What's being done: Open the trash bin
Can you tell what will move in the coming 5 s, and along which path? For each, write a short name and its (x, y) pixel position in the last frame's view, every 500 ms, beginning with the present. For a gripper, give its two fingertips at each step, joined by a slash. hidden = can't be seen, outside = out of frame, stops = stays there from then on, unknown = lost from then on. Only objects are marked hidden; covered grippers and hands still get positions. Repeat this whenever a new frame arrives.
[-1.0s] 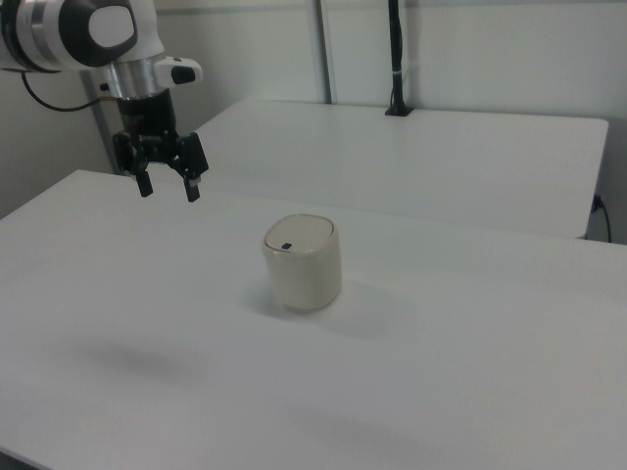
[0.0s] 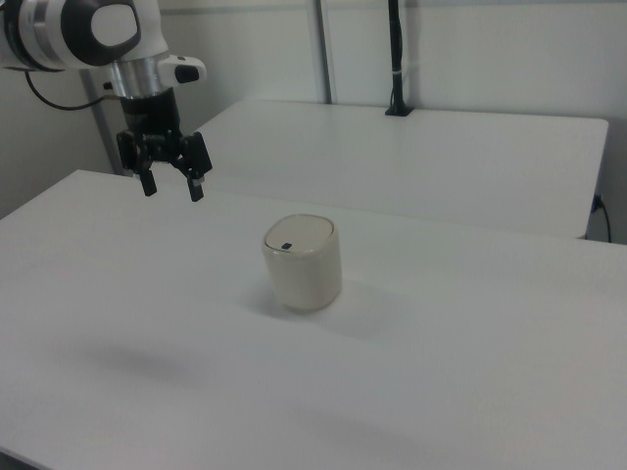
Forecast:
cream trash bin lid: (300, 233) (300, 233) (300, 233) (300, 233) (300, 233) (300, 233) (300, 234) (306, 214) (311, 197) stops
gripper: (198, 199)/(155, 195) (188, 205)/(168, 202) (183, 200)/(183, 200) (232, 202)/(231, 202) (277, 229)/(277, 229) (291, 234)/(291, 234) (296, 243)/(295, 242) (290, 238)/(288, 237) (227, 197)/(222, 197) (185, 192)/(173, 191) (198, 189)/(157, 184)

